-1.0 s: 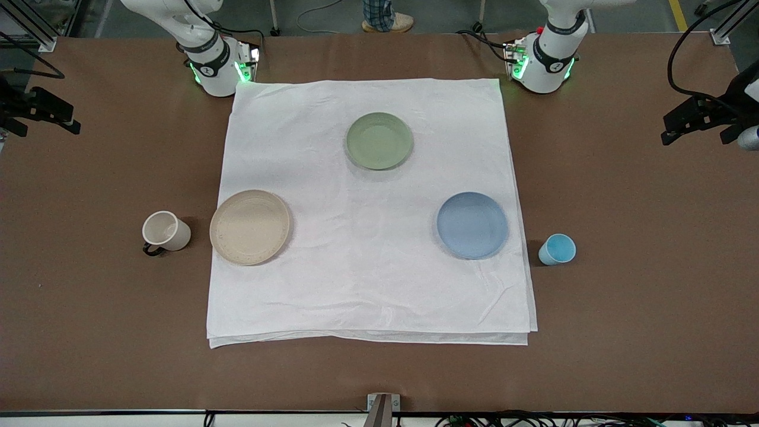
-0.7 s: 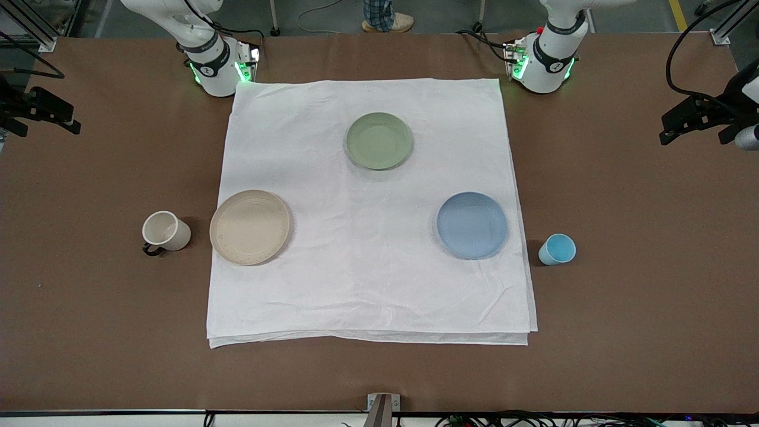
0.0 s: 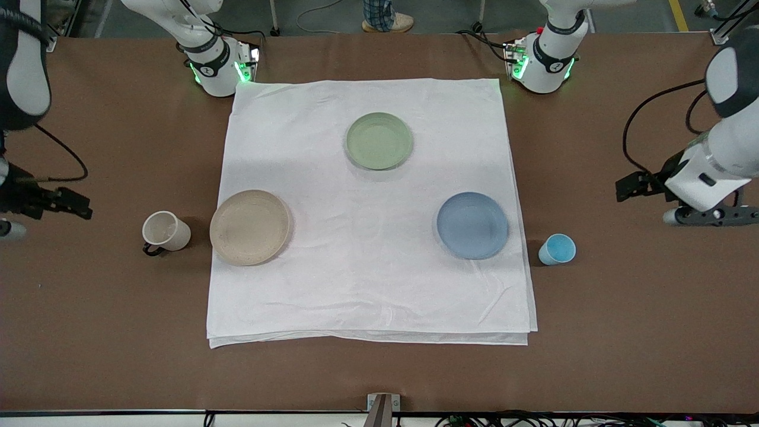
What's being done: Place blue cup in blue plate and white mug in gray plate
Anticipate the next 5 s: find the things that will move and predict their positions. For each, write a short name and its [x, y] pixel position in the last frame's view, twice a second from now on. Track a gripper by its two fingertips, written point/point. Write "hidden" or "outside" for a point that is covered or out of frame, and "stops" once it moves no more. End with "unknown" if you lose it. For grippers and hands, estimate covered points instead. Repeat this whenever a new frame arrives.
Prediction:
white mug with black handle: [166, 231] [166, 231] [166, 231] [166, 229] [165, 226] [245, 211] [242, 217] stops
blue cup: [557, 249] [557, 249] [557, 249] [553, 248] [518, 227] [470, 219] [474, 222] stops
robot's left gripper: [622, 196]/[667, 195] [582, 232]/[615, 232] [566, 247]/[587, 247] [568, 249]/[569, 249] [526, 225]/[527, 224] [482, 218]/[483, 217] [483, 228]/[497, 225] [556, 228]/[599, 217] [636, 182]/[690, 175] [671, 145]/[726, 142] [665, 138]/[720, 135]
robot's right gripper: [42, 213]/[88, 213] [107, 246]/[134, 260] [131, 249]/[155, 262] [150, 243]/[156, 246] [150, 244]/[153, 246] [239, 225]/[243, 226] [228, 234]/[232, 235] [222, 240]/[241, 240] [181, 247]/[217, 245] [67, 212]/[111, 209] [43, 195]/[89, 193]

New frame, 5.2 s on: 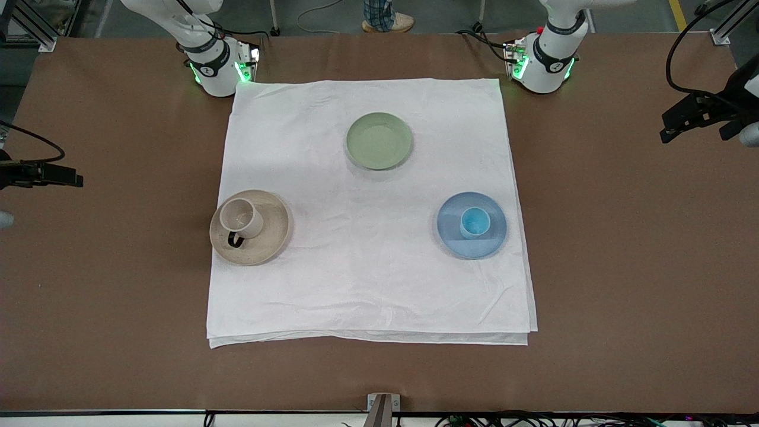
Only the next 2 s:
robot's left gripper: [664, 139]/[719, 136] [655, 139]/[709, 137] [646, 138]/[700, 137] stops
robot's right gripper: [34, 182]/[80, 181] [26, 140]/[74, 137] [25, 129]/[75, 126] stops

